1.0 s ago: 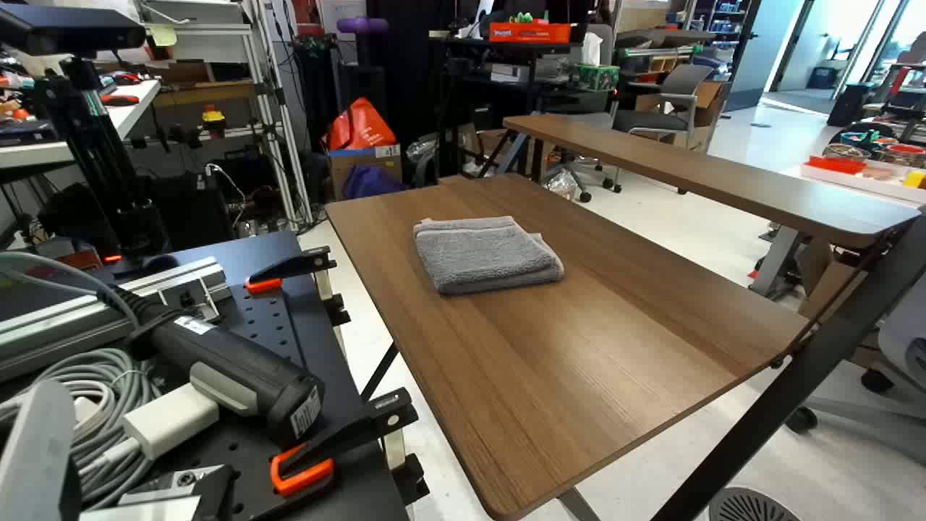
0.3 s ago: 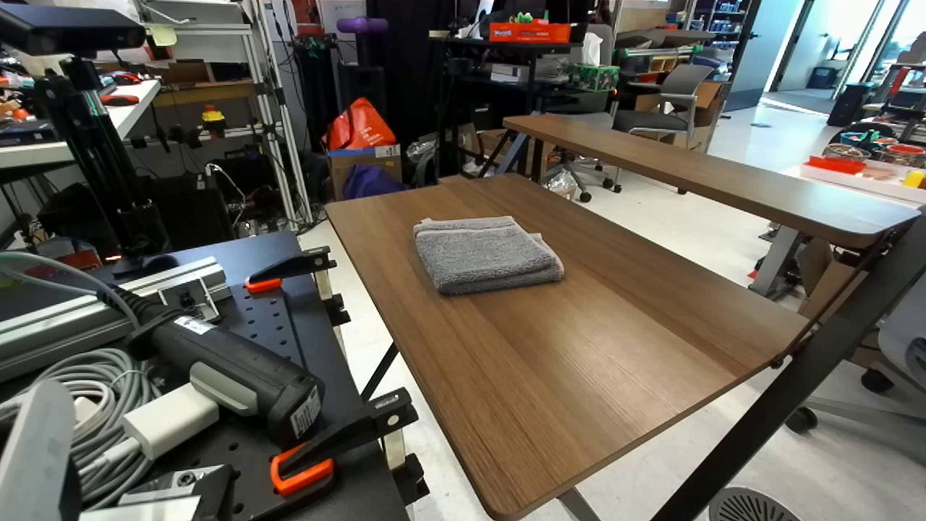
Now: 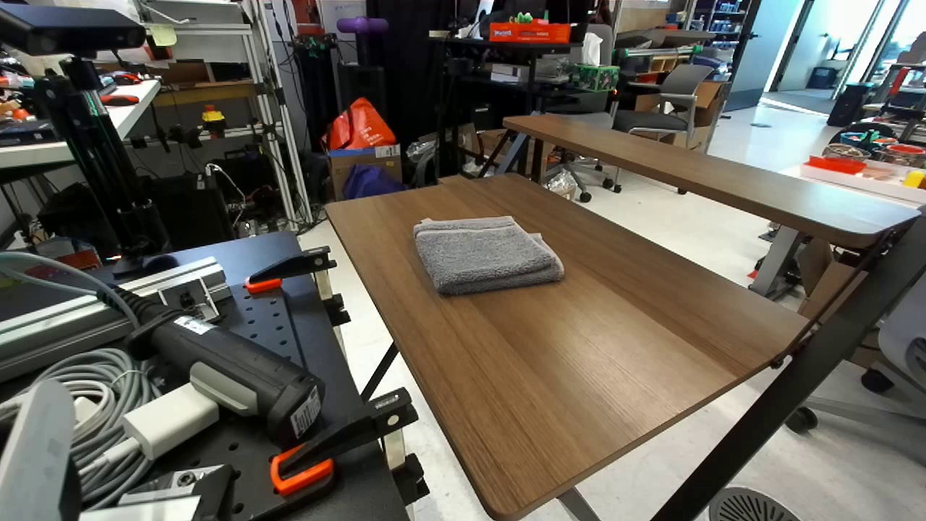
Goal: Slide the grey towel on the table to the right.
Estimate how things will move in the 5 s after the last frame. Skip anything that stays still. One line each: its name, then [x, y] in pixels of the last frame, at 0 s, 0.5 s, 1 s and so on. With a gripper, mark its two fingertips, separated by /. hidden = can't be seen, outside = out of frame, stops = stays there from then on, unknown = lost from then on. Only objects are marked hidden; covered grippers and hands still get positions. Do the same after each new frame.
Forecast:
gripper: outside outside outside outside outside [469, 104]/[449, 83] [479, 171]/[461, 151] [465, 226]/[449, 203] [462, 251]/[445, 229] [478, 260]/[459, 238] [492, 267]/[472, 244]

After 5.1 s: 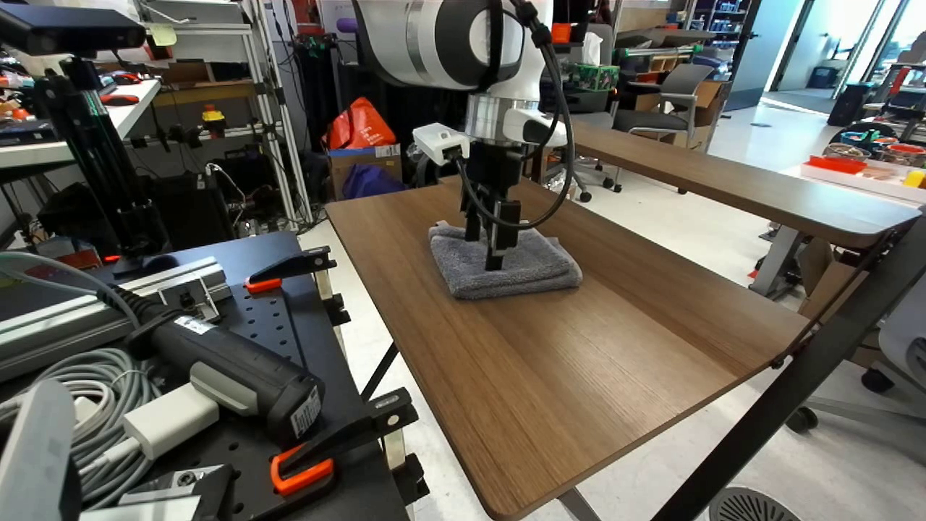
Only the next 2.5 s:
grey folded towel: [502, 260] [528, 278] [563, 306] [584, 323] [595, 331] [606, 338]
gripper: [493, 269]/[473, 245] [513, 289]/[495, 259] [540, 318]/[527, 278] [576, 349]/[567, 299] [580, 351]/[572, 301] [592, 307]/[580, 262]

